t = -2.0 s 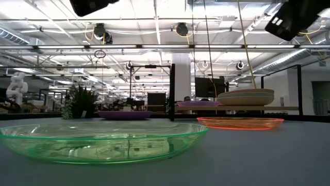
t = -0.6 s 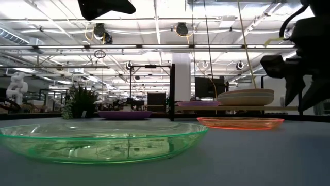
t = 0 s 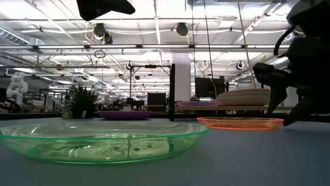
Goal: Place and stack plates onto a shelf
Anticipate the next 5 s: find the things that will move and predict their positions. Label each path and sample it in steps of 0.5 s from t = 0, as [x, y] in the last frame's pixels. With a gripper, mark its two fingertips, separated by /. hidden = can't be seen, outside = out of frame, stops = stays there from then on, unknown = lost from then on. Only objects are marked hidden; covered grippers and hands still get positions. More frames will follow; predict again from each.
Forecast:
translucent orange plate: [240, 123] [234, 115] [228, 107] [222, 99] [222, 64] [222, 28] [222, 7] hidden hidden [205, 0] [203, 12]
robot's left gripper: [133, 12]/outside [132, 12]/outside [132, 13]/outside [132, 13]/outside [139, 19]/outside [140, 22]/outside [141, 25]/outside [141, 25]/outside [141, 25]/outside [141, 26]/outside [144, 17]/outside
robot's right gripper: [280, 120]/[265, 113] [268, 122]/[263, 120] [267, 122]/[267, 122] [248, 93]/[248, 93] [246, 56]/[246, 56] [253, 19]/[253, 19] outside outside outside outside outside

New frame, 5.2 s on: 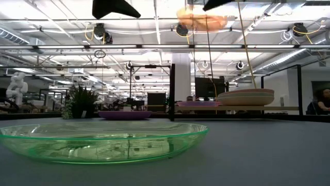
translucent orange plate: [202, 20] [203, 48] [203, 69] [198, 82] [196, 90] [197, 96] [198, 102] stops
robot's left gripper: [141, 16]/outside [137, 23]/outside [137, 32]/[146, 14] [138, 35]/[147, 17] [138, 34]/[148, 17] [138, 34]/[148, 17] [138, 34]/[148, 17] [138, 34]/[148, 17] [135, 38]/[143, 22] [131, 57]/[135, 47] [124, 78]/[122, 77]
robot's right gripper: [204, 10]/[204, 10] [202, 42]/[202, 42] [204, 64]/[204, 64] [197, 74]/[197, 74] [194, 85]/[194, 85] [197, 88]/[197, 88] [199, 90]/[199, 90] [200, 79]/[200, 77] [205, 54]/[207, 57] [214, 39]/[215, 44] [220, 38]/[220, 44]

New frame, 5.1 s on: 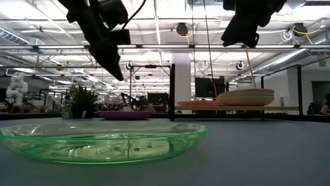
dark purple plate: [125, 115] [125, 115] [125, 115] [124, 115] [123, 104] [122, 83] [120, 59] [128, 29] [138, 10] [143, 5] [143, 2]
robot's left gripper: [123, 80]/[122, 80] [115, 101]/[110, 103] [112, 116]/[106, 118] [113, 118]/[111, 119] [115, 108]/[114, 108] [114, 80]/[113, 80] [99, 57]/[98, 58] [105, 15]/[104, 14] outside outside outside
robot's right gripper: [221, 40]/[222, 46] [224, 42]/[223, 47] [221, 47]/[221, 51] [220, 48]/[220, 52] [218, 43]/[219, 48] [215, 22]/[216, 29] outside/[212, 3] outside outside outside outside

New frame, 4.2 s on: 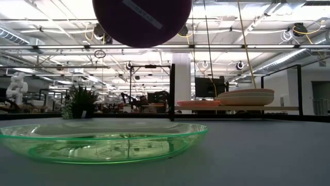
dark purple plate: [142, 6] [143, 4] [143, 1] [147, 0] [152, 0] [157, 1] [164, 3] [185, 11] [207, 19] [216, 22] [218, 23]

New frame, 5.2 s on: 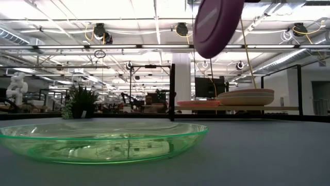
dark purple plate: [219, 22] [232, 29] [240, 38] [237, 48] [239, 58] [243, 68] [251, 76] [248, 79] [250, 82] [252, 84] [251, 85]
stack of pastel plates: [245, 97] [245, 97] [245, 97] [245, 97] [245, 97] [245, 97] [245, 97] [245, 97] [250, 97] stops
robot's right gripper: outside outside [239, 14]/[239, 15] [236, 31]/[236, 31] [242, 48]/[242, 48] [249, 60]/[249, 60] [260, 71]/[260, 71] [256, 75]/[256, 75] [256, 78]/[256, 78] [267, 82]/[267, 82] [259, 85]/[258, 85]

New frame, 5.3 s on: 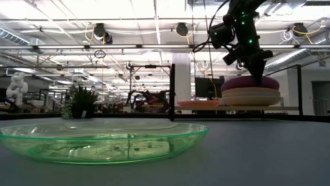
dark purple plate: [251, 85] [248, 85] [248, 88] [249, 89] stops
robot's left gripper: outside outside outside outside outside outside outside outside [132, 9]/outside [109, 41]/[126, 9] [86, 81]/[104, 70]
robot's right gripper: [259, 84]/[259, 84] [257, 83]/[257, 83] [261, 84]/[260, 84] [257, 74]/[257, 74] [233, 67]/[233, 67] [243, 86]/[243, 86] [240, 79]/[240, 79] [232, 49]/[232, 49] [232, 24]/[232, 24] [237, 17]/[237, 17] [254, 4]/[254, 4]

